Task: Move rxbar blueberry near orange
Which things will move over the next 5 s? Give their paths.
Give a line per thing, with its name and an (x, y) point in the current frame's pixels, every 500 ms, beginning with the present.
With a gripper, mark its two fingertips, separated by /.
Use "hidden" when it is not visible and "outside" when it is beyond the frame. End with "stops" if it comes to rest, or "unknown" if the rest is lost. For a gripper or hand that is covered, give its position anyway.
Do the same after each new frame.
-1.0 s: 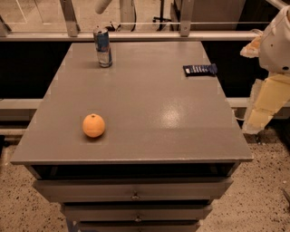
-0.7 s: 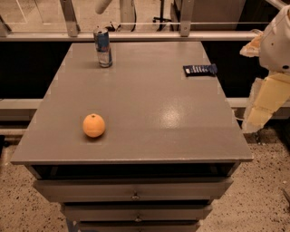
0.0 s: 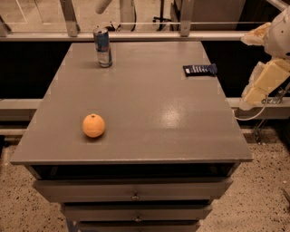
dark blue rxbar blueberry bar: (200, 70) (200, 70) (200, 70) (200, 70) (200, 70) (200, 70) (200, 70) (198, 72) (192, 77) (184, 83) (170, 98)
robot gripper with yellow fingers: (243, 107)/(242, 39) (220, 99)/(224, 40) (196, 92)/(206, 41) (181, 85)/(195, 42) (181, 82)/(198, 46) (181, 79)/(200, 49) (184, 79)/(200, 55) (186, 80)/(196, 64) (186, 79)/(186, 74) (180, 83)/(180, 78) (169, 98)/(168, 93)

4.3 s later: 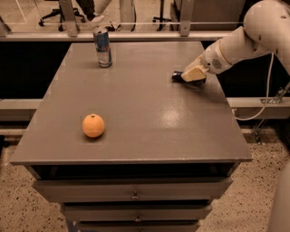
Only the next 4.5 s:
dark blue rxbar blueberry bar: (188, 78) (175, 93) (161, 108) (147, 122) (135, 130) (128, 130) (130, 138) (135, 145) stops
robot gripper with yellow fingers: (184, 78)/(184, 73) (172, 93)/(172, 88) (161, 108)/(160, 103) (148, 122)/(146, 117) (135, 130)/(134, 124) (128, 130)/(126, 124) (125, 139)/(121, 118) (131, 154)/(122, 102) (145, 149)/(135, 85) (166, 119)/(162, 62)

